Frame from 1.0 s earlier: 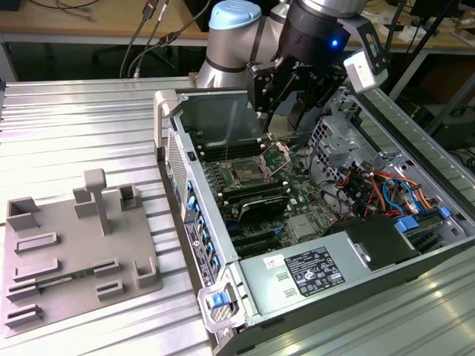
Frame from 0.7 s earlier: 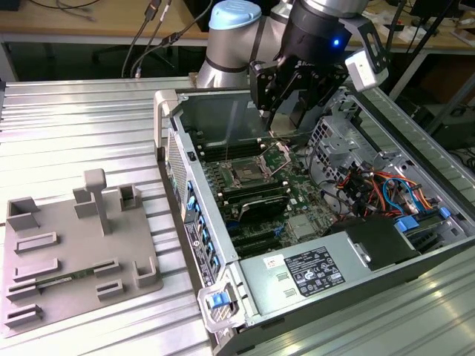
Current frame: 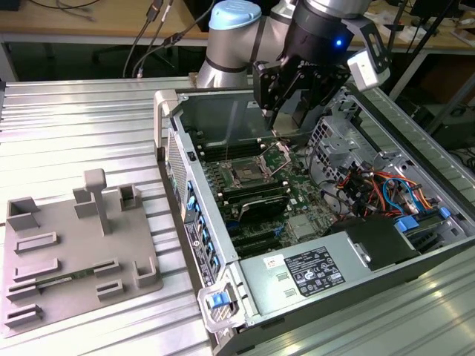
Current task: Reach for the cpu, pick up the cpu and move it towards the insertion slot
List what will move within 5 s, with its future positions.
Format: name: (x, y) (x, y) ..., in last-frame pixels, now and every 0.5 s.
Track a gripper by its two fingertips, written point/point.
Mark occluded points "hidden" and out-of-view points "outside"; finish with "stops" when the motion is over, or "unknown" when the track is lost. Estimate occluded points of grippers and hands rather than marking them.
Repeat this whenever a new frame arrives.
square metallic CPU chip: (286, 123) (288, 122) (289, 122) (289, 122) (289, 122) (289, 122) (295, 118) (295, 116) (292, 115) (284, 114) (276, 114)
gripper: (291, 127)/(267, 129) (294, 127)/(270, 129) (294, 127)/(270, 129) (294, 127)/(270, 129) (294, 127)/(270, 129) (295, 126)/(271, 128) (301, 122)/(277, 124) (300, 115)/(278, 117) (297, 118)/(276, 119) (288, 120)/(267, 121) (280, 118)/(258, 120)

